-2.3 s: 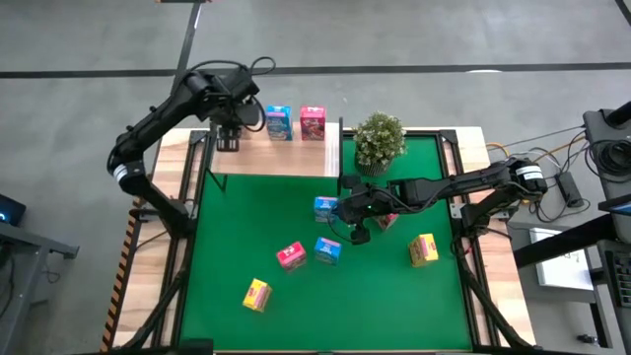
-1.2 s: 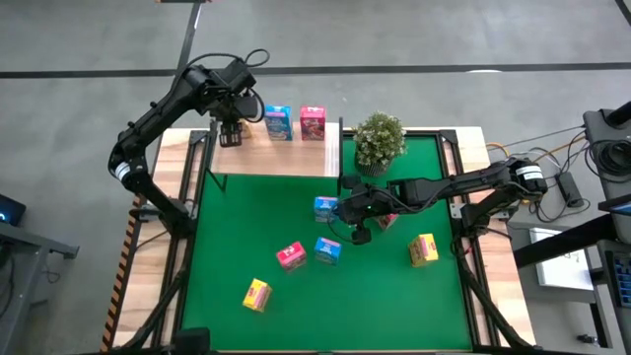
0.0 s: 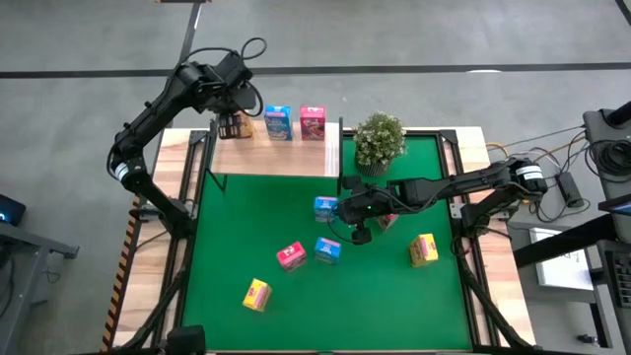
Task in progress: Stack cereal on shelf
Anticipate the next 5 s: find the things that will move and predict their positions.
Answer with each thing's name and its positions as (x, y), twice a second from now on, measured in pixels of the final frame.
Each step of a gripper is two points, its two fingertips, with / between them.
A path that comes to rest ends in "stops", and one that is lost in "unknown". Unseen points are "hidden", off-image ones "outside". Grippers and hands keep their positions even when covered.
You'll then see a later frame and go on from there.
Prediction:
robot's left gripper: (235, 103)/(237, 116) (254, 114)/(260, 126) (278, 160)/(282, 176) (255, 161)/(263, 174) (235, 137)/(236, 138) (236, 125)/(236, 125) (236, 131)/(236, 131) (260, 162)/(260, 162) (266, 188)/(266, 188) stops
robot's right gripper: (333, 213)/(333, 213) (333, 213)/(333, 213) (339, 212)/(339, 212) (368, 213)/(368, 213) (370, 213)/(370, 213) (370, 213)/(370, 213) (370, 213)/(370, 213) (373, 212)/(374, 210) (380, 215)/(388, 204) stops

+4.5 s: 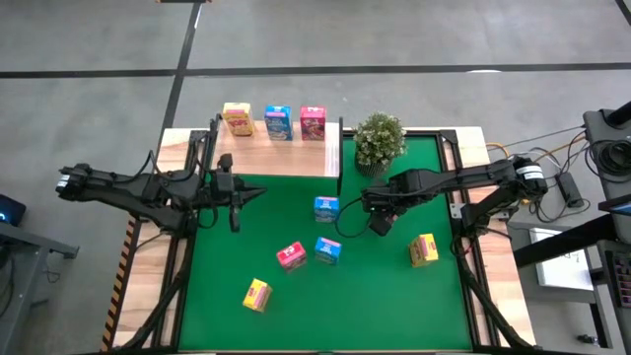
pink cereal box: (385, 215) (385, 215) (385, 215) (385, 215) (383, 213) (374, 204) (343, 180) (326, 164) (317, 153) (312, 146) (312, 147)
robot's right gripper: (380, 216)/(390, 204) (380, 215)/(389, 203) (382, 213)/(391, 200) (382, 215)/(391, 203) (382, 213)/(388, 205) (377, 204)/(384, 195) (351, 179)/(356, 167) (324, 162)/(327, 148) (318, 151)/(318, 138) (317, 149)/(317, 134) (313, 146)/(316, 127)

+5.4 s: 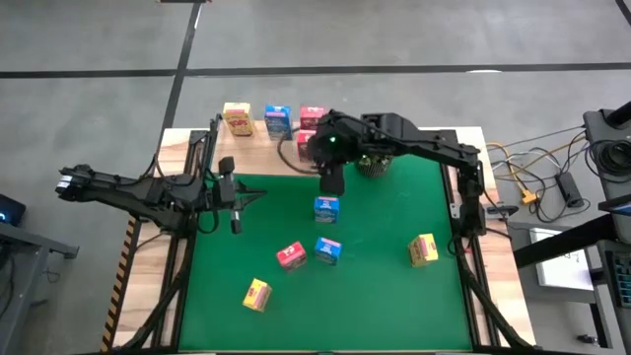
robot's right gripper: (311, 166)/(312, 155) (304, 175)/(304, 175) (305, 164)/(305, 164) (307, 158)/(307, 158) (308, 155)/(308, 155) (316, 164)/(316, 163) (323, 152)/(323, 151) (314, 166)/(314, 166) (297, 150)/(297, 150) (300, 144)/(300, 144) (305, 154)/(305, 154)

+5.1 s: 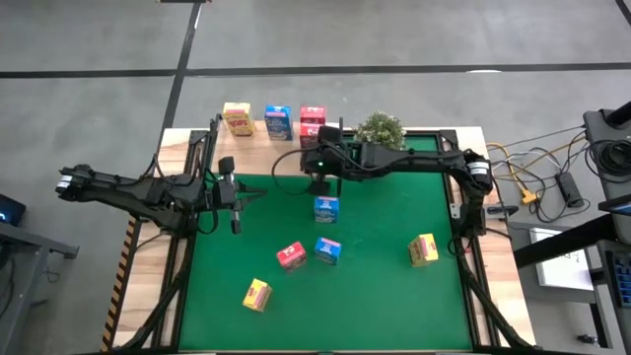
robot's left gripper: (267, 191)/(267, 191) (267, 191)/(267, 191) (267, 191)/(267, 191) (267, 191)/(267, 191) (267, 191)/(267, 191) (267, 191)/(267, 191) (267, 191)/(267, 191) (267, 191)/(267, 191) (283, 212)/(283, 212) (307, 230)/(307, 230) (326, 237)/(325, 250)
robot's right gripper: (309, 156)/(309, 156) (316, 151)/(316, 151) (317, 151)/(317, 151) (317, 150)/(317, 150) (300, 147)/(300, 146) (302, 143)/(302, 143) (301, 154)/(301, 153) (314, 200)/(314, 200) (326, 221)/(326, 221) (334, 214)/(334, 214) (353, 216)/(353, 215)

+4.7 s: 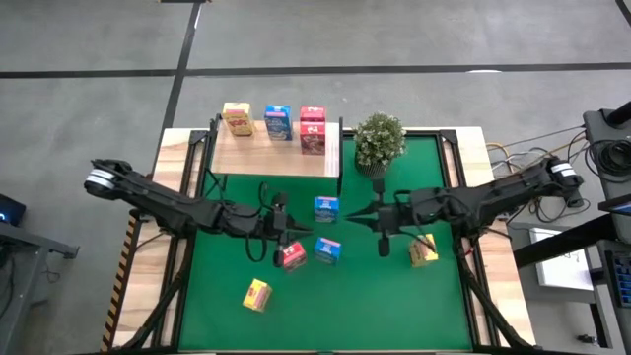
blue cereal box: (327, 250) (327, 250) (327, 250) (327, 250) (323, 245) (305, 215) (278, 149) (279, 149) (277, 146) stops
robot's left gripper: (313, 231)/(313, 233) (331, 238)/(329, 258) (334, 239)/(330, 261) (332, 241)/(329, 257) (332, 243)/(329, 254) (305, 209)/(301, 221) (277, 138)/(277, 149) (281, 135)/(281, 145) (280, 132)/(280, 142) stops

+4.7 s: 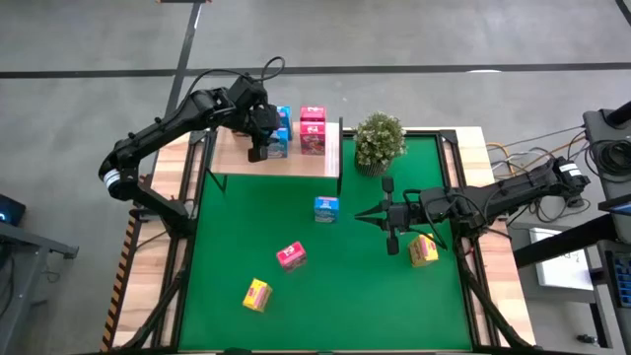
robot's left gripper: (278, 130)/(278, 140) (277, 131)/(278, 140) (278, 129)/(278, 141) (274, 122)/(275, 138) (249, 121)/(253, 137) (252, 131)/(253, 134) (260, 137)/(260, 137) (262, 138)/(262, 138) (265, 137)/(265, 137) (258, 138)/(258, 138) (278, 168)/(278, 168)

